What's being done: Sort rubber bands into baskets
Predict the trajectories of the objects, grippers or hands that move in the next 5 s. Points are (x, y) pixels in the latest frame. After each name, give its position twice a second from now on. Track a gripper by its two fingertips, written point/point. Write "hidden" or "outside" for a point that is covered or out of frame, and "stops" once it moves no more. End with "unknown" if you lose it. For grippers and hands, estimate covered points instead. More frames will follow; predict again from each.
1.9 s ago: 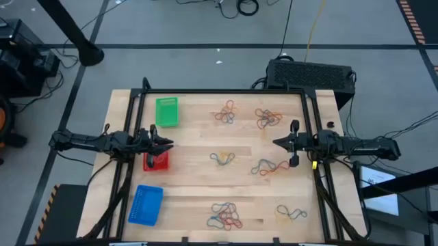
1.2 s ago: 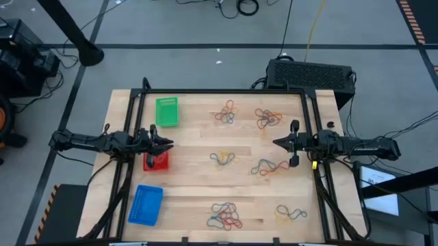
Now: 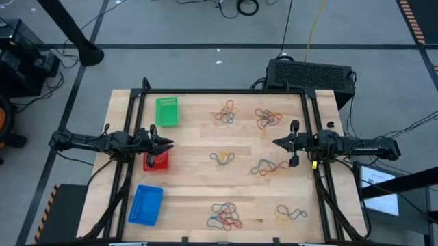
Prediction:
robot's left gripper: (173, 142)/(173, 146) (173, 141)/(173, 145) (173, 137)/(173, 141) (186, 129)/(187, 133) (212, 145)/(212, 150) (217, 157)/(217, 161) (230, 146)/(231, 150) (253, 129)/(253, 133) (243, 133)/(244, 136) (228, 147)/(229, 151) (218, 159)/(218, 163)
robot's right gripper: (272, 142)/(272, 142) (273, 141)/(273, 141) (272, 141)/(272, 141) (269, 136)/(269, 136) (254, 150)/(254, 149) (242, 167)/(242, 166) (249, 149)/(249, 149) (264, 126)/(264, 126) (274, 135)/(274, 135) (263, 144)/(263, 144) (258, 144)/(258, 144)

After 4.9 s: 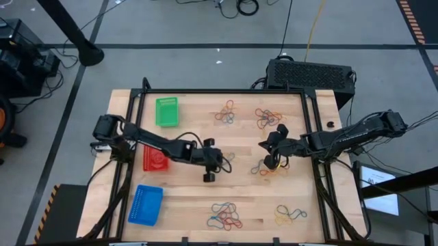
robot's left gripper: (221, 160)/(221, 164) (220, 150)/(221, 154) (222, 152)/(223, 156) (221, 153)/(222, 155) (225, 151)/(225, 151) (223, 152)/(223, 154) (220, 151)/(222, 156) (221, 152)/(222, 157) (222, 153)/(223, 156) (226, 152)/(226, 152) (220, 157)/(221, 159)

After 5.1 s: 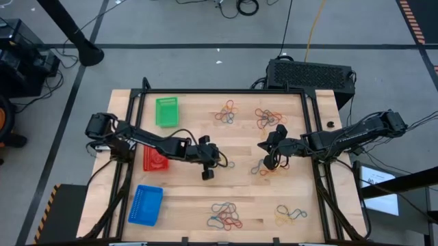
yellow rubber band: hidden hidden hidden hidden hidden (222, 161) (222, 161) (221, 160) (212, 153) hidden (165, 113)
robot's left gripper: (220, 158)/(220, 161) (219, 159)/(219, 166) (222, 157)/(223, 164) (222, 153)/(223, 160) (222, 155)/(223, 155) (223, 152)/(223, 153) (222, 153)/(223, 158) (222, 154)/(222, 155) (220, 144)/(220, 144) (185, 118)/(185, 118) (162, 102)/(162, 102)

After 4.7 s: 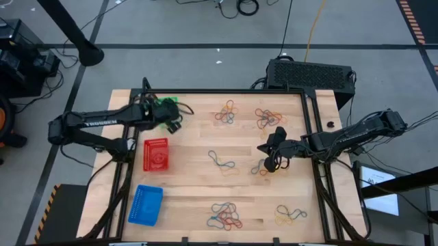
robot's left gripper: (170, 108)/(170, 108) (163, 103)/(163, 103) (164, 104)/(165, 106) (172, 108)/(175, 111) (204, 150)/(205, 154) (220, 185)/(220, 190) (220, 188)/(220, 192) (220, 189)/(219, 194) (218, 193)/(217, 198) stops
robot's right gripper: (257, 148)/(257, 148) (257, 148)/(257, 148) (257, 148)/(257, 148) (257, 148)/(257, 148) (254, 148)/(254, 148) (258, 193)/(258, 193) (276, 229)/(276, 229) (279, 221)/(279, 221) (280, 220)/(279, 217) (280, 221)/(279, 218) (279, 218)/(278, 215)

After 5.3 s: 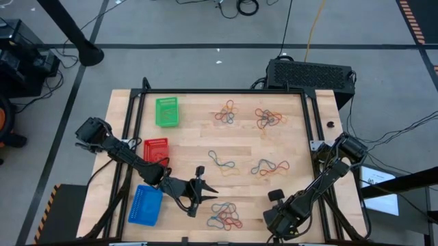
yellow rubber band: hidden hidden hidden (230, 200) (232, 200) (229, 198) (229, 197) (226, 189) (222, 178) (196, 128) hidden
robot's left gripper: (218, 193)/(217, 198) (218, 193)/(217, 198) (227, 199)/(227, 203) (229, 195)/(228, 199) (228, 198)/(227, 203) (229, 193)/(229, 198) (229, 189)/(229, 193) (229, 191)/(229, 192) (223, 170)/(223, 170) (196, 118)/(196, 118) (170, 99)/(170, 99)
robot's right gripper: (278, 217)/(277, 217) (263, 216)/(263, 216) (235, 201)/(235, 201) (230, 193)/(230, 193) (233, 193)/(233, 193) (231, 191)/(231, 191) (231, 191)/(231, 191) (231, 192)/(231, 191) (236, 187)/(236, 181) (239, 176)/(239, 172) (243, 165)/(243, 161)

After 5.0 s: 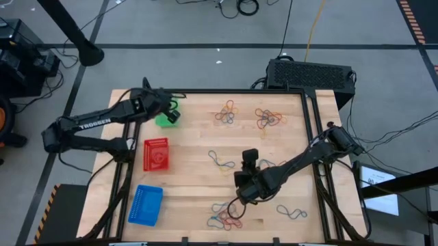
robot's left gripper: (170, 99)/(170, 99) (164, 101)/(164, 101) (163, 105)/(165, 107) (162, 107)/(167, 110) (176, 111)/(180, 113) (200, 138)/(201, 145) (201, 148)/(202, 154) (201, 149)/(201, 156) (201, 149)/(201, 156) (201, 149)/(201, 156) (203, 153)/(203, 159)
robot's right gripper: (243, 165)/(243, 161) (246, 149)/(246, 145) (259, 136)/(261, 133) (261, 139)/(261, 138) (263, 139)/(263, 139) (265, 133)/(266, 132) (263, 129)/(268, 126) (262, 129)/(267, 126) (262, 131)/(267, 128) (260, 132)/(260, 132) (236, 144)/(236, 144)

